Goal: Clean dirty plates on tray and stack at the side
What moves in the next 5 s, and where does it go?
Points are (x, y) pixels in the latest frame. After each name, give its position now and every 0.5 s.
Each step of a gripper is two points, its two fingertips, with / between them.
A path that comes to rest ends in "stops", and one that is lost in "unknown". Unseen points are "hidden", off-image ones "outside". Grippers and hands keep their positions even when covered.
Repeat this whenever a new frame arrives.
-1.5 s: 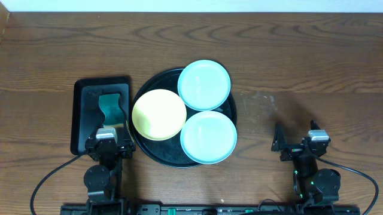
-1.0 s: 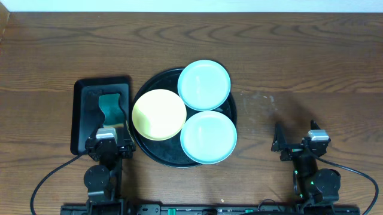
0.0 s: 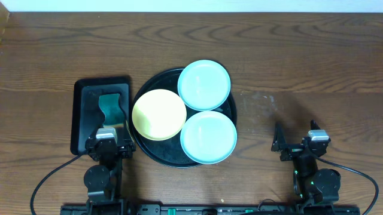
robot's left gripper: (97, 125)/(121, 120) (97, 125)/(121, 120) (97, 125)/(121, 120) (98, 128)/(122, 123) (90, 108)/(116, 104) (92, 93)/(117, 89) (95, 87)/(120, 84) (77, 95)/(101, 86) stops
robot's right gripper: (277, 123)/(310, 121) (278, 123)/(311, 121) (277, 123)/(310, 121) (275, 123)/(308, 119) (274, 97)/(308, 93) (267, 83)/(298, 79) (245, 78)/(267, 77) (199, 82)/(210, 82) (184, 103)/(194, 103) (184, 108)/(190, 108) (183, 112)/(185, 111)

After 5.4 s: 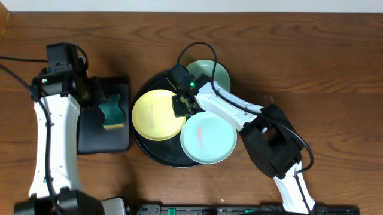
green and yellow sponge: (112, 110) (112, 110) (112, 110) (112, 112) (112, 102) (137, 107) (154, 115) (159, 115) (162, 111) (165, 107) (147, 115)
robot's left gripper: (79, 101)/(99, 94) (104, 113)/(116, 110) (106, 113)/(117, 109) (111, 112)/(112, 111) (106, 99)/(108, 99) (144, 102)/(146, 102) (150, 113)/(151, 113) (159, 118)/(160, 118) (151, 116)/(152, 115) (162, 107)/(163, 107) (142, 116)/(143, 116)

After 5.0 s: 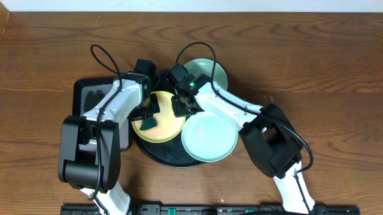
yellow plate: (159, 116) (158, 116) (158, 115) (158, 115) (158, 115) (167, 108) (168, 90) (165, 78) (163, 84) (162, 97) (160, 110)
green and yellow sponge: (147, 115) (154, 111) (155, 107) (132, 102) (107, 104) (96, 106) stops
robot's left gripper: (142, 116)/(143, 116) (160, 119)/(161, 119) (152, 106)/(153, 106) (129, 92)/(131, 91) (95, 101)/(96, 100) (89, 102)/(90, 102) stops
robot's right gripper: (184, 111)/(184, 111) (184, 111)/(184, 111) (184, 111)/(184, 111) (183, 112)/(185, 111) (183, 110)/(183, 110) (188, 97)/(188, 97) (188, 80)/(188, 80) (179, 74)/(179, 74) (178, 70)/(178, 70) (179, 78)/(179, 78) (178, 89)/(178, 89)

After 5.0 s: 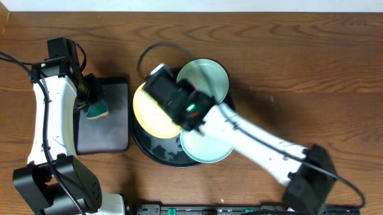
yellow plate: (160, 110) (202, 77) (254, 84) (275, 95) (272, 101) (269, 106) (266, 110) stops
mint green plate: (208, 136) (208, 136) (208, 136) (208, 136) (208, 136) (208, 136) (205, 135) (190, 129) (177, 126) (174, 132) (174, 134)
green and yellow sponge: (95, 104) (95, 104) (95, 104) (95, 104) (95, 104) (95, 104) (95, 104) (97, 103) (103, 102) (130, 101) (157, 124)
robot's left gripper: (88, 100)/(90, 100) (88, 100)/(90, 100) (88, 100)/(90, 100) (88, 100)/(90, 100) (88, 100)/(89, 99) (88, 100)/(89, 99) (88, 100)/(89, 99) (88, 100)/(89, 99) (93, 99)/(94, 98) (124, 94)/(126, 94) (158, 123)/(159, 123)
robot's right gripper: (178, 89)/(178, 89) (243, 58)/(243, 58) (309, 79)/(309, 79) (301, 102)/(301, 102) (296, 110)/(298, 110) (270, 102)/(278, 104) (232, 125)/(240, 125) (230, 134)/(230, 134) (201, 120)/(201, 120) (199, 129)/(199, 129) (199, 130)/(199, 130)

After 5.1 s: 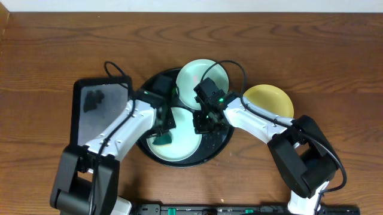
mint green plate: (174, 134) (174, 134) (174, 134) (173, 134) (173, 134) (173, 133) (172, 133) (172, 134) (173, 134) (181, 126) (191, 108)
green and yellow sponge: (162, 130) (173, 131) (169, 133) (165, 135) (164, 135) (172, 129) (160, 118) (149, 107) (123, 107) (110, 109) (110, 109)
robot's left gripper: (158, 128)/(159, 128) (173, 128)/(174, 128) (155, 133)/(156, 133) (181, 129)/(182, 129) (154, 134)/(156, 134) (177, 127)/(178, 127) (151, 117)/(152, 117) (140, 100)/(141, 99) (112, 102)/(113, 101) (102, 104)/(103, 103) (102, 104)/(103, 103)
robot's right gripper: (199, 130)/(199, 130) (199, 130)/(199, 130) (198, 130)/(198, 130) (199, 130)/(199, 130) (198, 130)/(198, 130) (199, 130)/(199, 130) (197, 129)/(197, 129) (198, 130)/(198, 130) (197, 129)/(197, 129) (206, 113)/(206, 113) (214, 97)/(214, 97)

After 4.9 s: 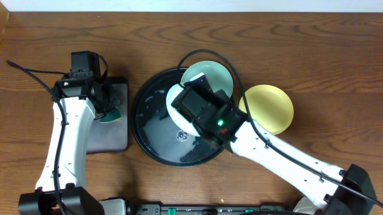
mint green plate: (191, 110) (191, 99) (194, 96) (192, 100) (189, 119) (225, 102) (263, 94) (267, 107) stops
robot's right gripper: (214, 98)/(214, 98) (210, 94)/(210, 94) (209, 90)/(209, 90) (208, 91)/(208, 91) (196, 114)/(196, 114) (230, 92)/(230, 92) (294, 96)/(294, 96) (293, 109)/(296, 109) (274, 92)/(284, 93) (235, 73)/(246, 73) (228, 78)/(234, 78)

